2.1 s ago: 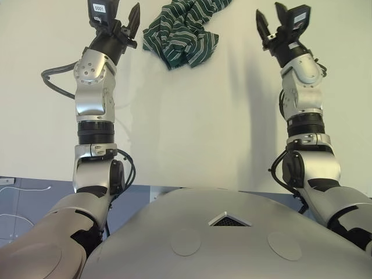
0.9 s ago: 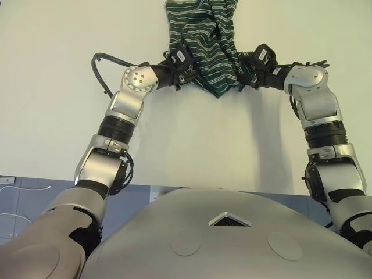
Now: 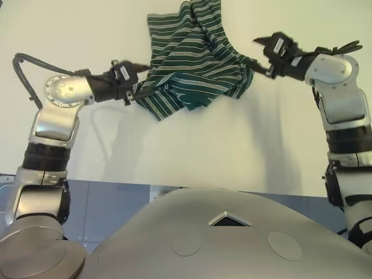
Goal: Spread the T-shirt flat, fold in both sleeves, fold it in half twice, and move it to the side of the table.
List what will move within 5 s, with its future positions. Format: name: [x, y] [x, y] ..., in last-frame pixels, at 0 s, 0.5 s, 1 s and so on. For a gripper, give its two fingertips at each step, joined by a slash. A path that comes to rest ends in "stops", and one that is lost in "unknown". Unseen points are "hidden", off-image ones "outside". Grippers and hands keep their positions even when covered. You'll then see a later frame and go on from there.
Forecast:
green striped T-shirt: [193, 63] [195, 63] [193, 75] [191, 79] [189, 80] [186, 88] [187, 94] [197, 90] [202, 85] [201, 82] [197, 71]
left gripper: [151, 67]/[157, 88] [174, 81]/[178, 102] [163, 105]/[161, 127] [160, 123]/[157, 139] [163, 136]/[162, 141] [155, 147]/[154, 153] [151, 121]/[153, 139] [153, 96]/[155, 116] [165, 90]/[167, 108] [182, 88]/[185, 105] [185, 78]/[189, 98]
right gripper: [253, 40]/[245, 62] [235, 70]/[232, 87] [252, 79]/[247, 99] [258, 82]/[250, 102] [255, 79]/[246, 98] [263, 83]/[254, 97] [263, 83]/[258, 98] [291, 72]/[286, 90] [289, 83]/[285, 98] [254, 109]/[253, 117] [243, 58]/[239, 66]

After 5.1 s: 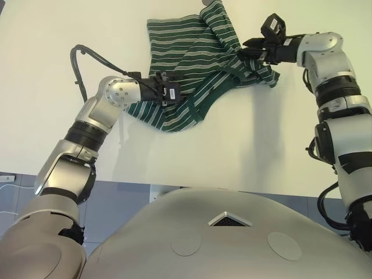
green striped T-shirt: [196, 69] [194, 63] [194, 65] [196, 72] [200, 87] [203, 95] stops
left gripper: [185, 76]/[189, 96] [179, 65]/[181, 86] [180, 73]/[181, 92] [181, 89]/[181, 107] [179, 111]/[178, 131] [178, 121]/[176, 141] [180, 113]/[178, 133] [179, 85]/[180, 104] [174, 49]/[182, 60] [120, 79]/[131, 84] [100, 119]/[111, 118]
right gripper: [242, 44]/[237, 52] [252, 45]/[247, 64] [233, 75]/[232, 87] [239, 92]/[239, 98] [262, 100]/[262, 112] [282, 107]/[281, 122] [269, 83]/[267, 94] [233, 43]/[230, 48] [256, 37]/[254, 41] [295, 75]/[289, 76] [316, 112]/[306, 110]

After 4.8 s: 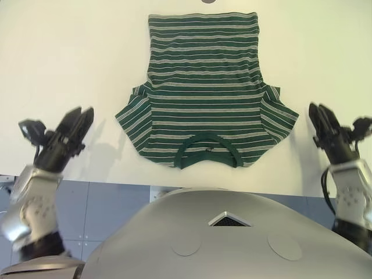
green striped T-shirt: [206, 95] [205, 96] [206, 95] [208, 95] [207, 94] [205, 93] [205, 93] [205, 93] [205, 93] [207, 66] [206, 51]
left gripper: [80, 106]/[92, 108] [117, 120]/[125, 120] [142, 114]/[145, 117] [164, 119]/[168, 125] [164, 123]/[172, 136] [164, 128]/[173, 142] [155, 125]/[162, 145] [142, 140]/[146, 160] [147, 142]/[148, 150] [159, 72]/[160, 76] [152, 22]/[153, 26]
right gripper: [321, 104]/[311, 103] [304, 116]/[296, 115] [289, 116]/[284, 116] [291, 116]/[285, 116] [287, 113]/[281, 114] [254, 112]/[252, 116] [250, 114]/[240, 135] [263, 127]/[264, 152] [259, 137]/[260, 151] [261, 65]/[262, 72] [258, 16]/[258, 23]

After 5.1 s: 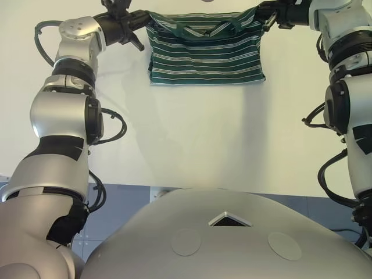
green striped T-shirt: [206, 49] [206, 48] [215, 54] [245, 76] [217, 80] [217, 80] [216, 81] [215, 94] [214, 94] [214, 85] [242, 75]
left gripper: [150, 14]/[151, 18] [130, 6]/[140, 8] [112, 1]/[130, 3] [112, 7]/[135, 18] [155, 30]/[173, 50] [204, 117]/[208, 142] [196, 126]/[199, 139] [191, 139]/[192, 146] [178, 108]/[180, 111] [160, 48]/[166, 50] [141, 0]/[151, 1]
right gripper: [256, 9]/[256, 15] [221, 29]/[217, 42] [209, 52]/[203, 69] [262, 70]/[259, 90] [217, 56]/[214, 73] [282, 91]/[282, 109] [260, 109]/[259, 125] [260, 133]/[259, 140] [247, 122]/[246, 128] [225, 87]/[222, 98] [236, 48]/[229, 59]

